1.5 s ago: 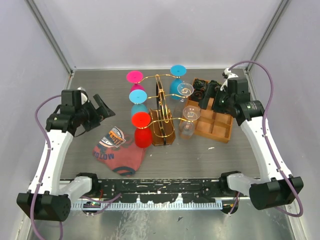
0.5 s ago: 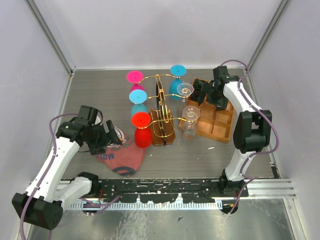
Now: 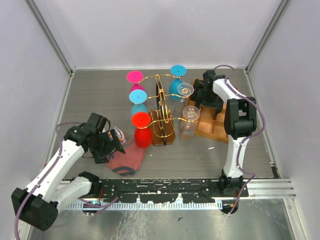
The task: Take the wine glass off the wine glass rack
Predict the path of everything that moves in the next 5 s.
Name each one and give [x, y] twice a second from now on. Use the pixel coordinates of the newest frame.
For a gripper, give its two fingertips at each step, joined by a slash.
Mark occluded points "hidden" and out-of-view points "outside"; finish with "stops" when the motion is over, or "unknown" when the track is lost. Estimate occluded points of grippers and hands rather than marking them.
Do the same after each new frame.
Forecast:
red printed cloth: [120, 151] [120, 151] [120, 151] [120, 151] [120, 151] [120, 152] [104, 147] [95, 142] [90, 138] [89, 137] [81, 130]
wooden compartment tray: [210, 109] [222, 107] [234, 104] [241, 102] stops
robot's left gripper: [109, 161]/[124, 152] [111, 163]/[126, 154] [112, 163]/[127, 155] [112, 163]/[127, 154] [116, 163]/[131, 153] [119, 167]/[135, 158] [106, 160]/[118, 148] [85, 144]/[96, 131] [104, 151]/[117, 140] [97, 155]/[109, 143] [80, 145]/[90, 132]
robot's right gripper: [200, 112]/[216, 115] [216, 111]/[232, 114] [229, 107]/[244, 112] [230, 100]/[246, 104] [223, 80]/[241, 86] [217, 87]/[235, 92] [216, 86]/[233, 92] [208, 88]/[224, 94] [206, 87]/[221, 94] [207, 88]/[223, 95] [208, 90]/[224, 96]

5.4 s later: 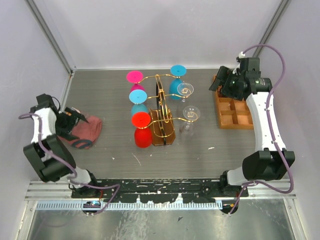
clear flute glass: [182, 101] [182, 101] [182, 101] [182, 101] [182, 101] [183, 100] [185, 99] [189, 98] [189, 99] [184, 100] [186, 92]
robot's left gripper: [79, 137]/[87, 123] [90, 109]/[99, 95] [107, 99]/[114, 87] [113, 104]/[123, 95] [113, 110]/[123, 100] [114, 112]/[124, 102] [114, 115]/[124, 104] [115, 116]/[124, 105] [114, 119]/[124, 108] [114, 121]/[124, 110] [113, 123]/[124, 112]
robot's right gripper: [210, 89]/[227, 95] [199, 80]/[210, 86] [192, 84]/[201, 88] [191, 85]/[197, 89] [188, 85]/[193, 88] [187, 87]/[190, 88] [184, 90]/[186, 91] [186, 89]/[187, 89] [190, 90]/[190, 91] [182, 90]/[182, 91] [190, 83]/[190, 83]

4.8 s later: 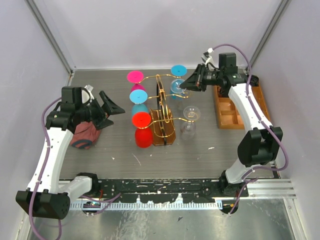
clear flute glass: [179, 97] [201, 82] [188, 76] [167, 66] [137, 93] [131, 97] [126, 100] [125, 101] [126, 101] [126, 101] [111, 83]
robot's left gripper: [113, 122]/[124, 111] [113, 124]/[124, 113] [106, 116]/[119, 106] [112, 102]/[122, 93] [119, 90]/[122, 76] [122, 94]/[125, 78] [126, 96]/[129, 80] [125, 96]/[129, 85] [125, 98]/[129, 85] [127, 94]/[130, 85] [117, 81]/[120, 72]
robot's right gripper: [181, 86]/[182, 87] [204, 74]/[205, 75] [193, 70]/[194, 70] [176, 80]/[176, 78] [143, 114]/[143, 113] [138, 119]/[138, 118] [133, 123]/[133, 121] [133, 121]/[133, 120] [134, 123]/[134, 121] [134, 123]/[134, 122] [138, 126]/[142, 100]

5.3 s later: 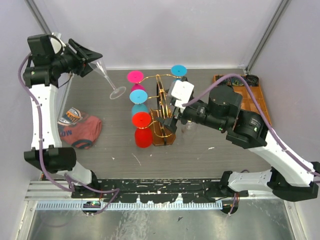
blue wine glass: [177, 83] [177, 83] [177, 83] [177, 83] [177, 83] [177, 83] [177, 83] [177, 83] [179, 82] [184, 80] [183, 80]
robot's left gripper: [97, 65]/[101, 56] [79, 63]/[88, 57] [91, 64]/[100, 61] [95, 60]/[103, 57] [98, 63]/[107, 60] [96, 69]/[109, 64] [94, 68]/[108, 63] [93, 66]/[108, 60] [90, 61]/[106, 54] [90, 62]/[106, 55] [79, 63]/[96, 54]
robot's right gripper: [153, 116]/[164, 91] [160, 94]/[177, 79] [162, 84]/[178, 75] [161, 82]/[176, 75] [160, 81]/[175, 75] [159, 81]/[174, 75] [161, 70]/[172, 70] [186, 63]/[195, 65] [179, 69]/[186, 71] [181, 66]/[181, 66] [182, 68]/[182, 68]

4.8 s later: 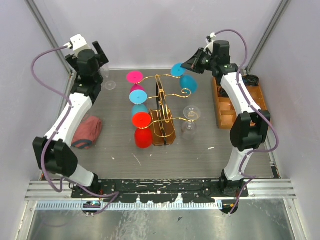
blue wine glass: [185, 79] [180, 81] [168, 72] [153, 66] [143, 60] [138, 68] [136, 69] [133, 72] [123, 77] [100, 85] [92, 85]
robot's left gripper: [81, 60]/[98, 51] [81, 71]/[99, 63] [87, 73]/[105, 66] [98, 57]/[115, 49] [115, 64]/[128, 54] [126, 62]/[136, 51] [131, 68]/[139, 58] [132, 71]/[139, 63] [120, 70]/[126, 63] [88, 74]/[98, 68] [79, 83]/[92, 78]
robot's right gripper: [182, 66]/[182, 67] [180, 70]/[180, 70] [173, 55]/[173, 55] [161, 55]/[161, 55] [143, 77]/[143, 77] [139, 88]/[139, 88] [137, 90]/[137, 90] [134, 92]/[134, 92] [136, 102]/[136, 79] [147, 92]/[155, 69] [164, 69]/[180, 62]

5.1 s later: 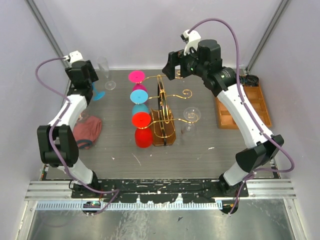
blue wine glass: [91, 84] [90, 84] [90, 87] [93, 90] [95, 93] stops
robot's left gripper: [78, 77]/[90, 72] [81, 81]/[93, 77] [81, 84]/[93, 78] [83, 86]/[97, 80] [82, 88]/[96, 81] [78, 91]/[92, 83] [74, 94]/[90, 84] [72, 102]/[89, 90] [74, 107]/[91, 96] [74, 108]/[91, 97] [76, 110]/[93, 100]
robot's right gripper: [164, 70]/[180, 64] [164, 69]/[180, 64] [165, 71]/[181, 66] [166, 72]/[182, 67] [164, 74]/[180, 70] [155, 67]/[164, 66] [143, 76]/[151, 77] [138, 77]/[145, 78] [136, 75]/[143, 75] [138, 73]/[145, 74] [136, 75]/[142, 75]

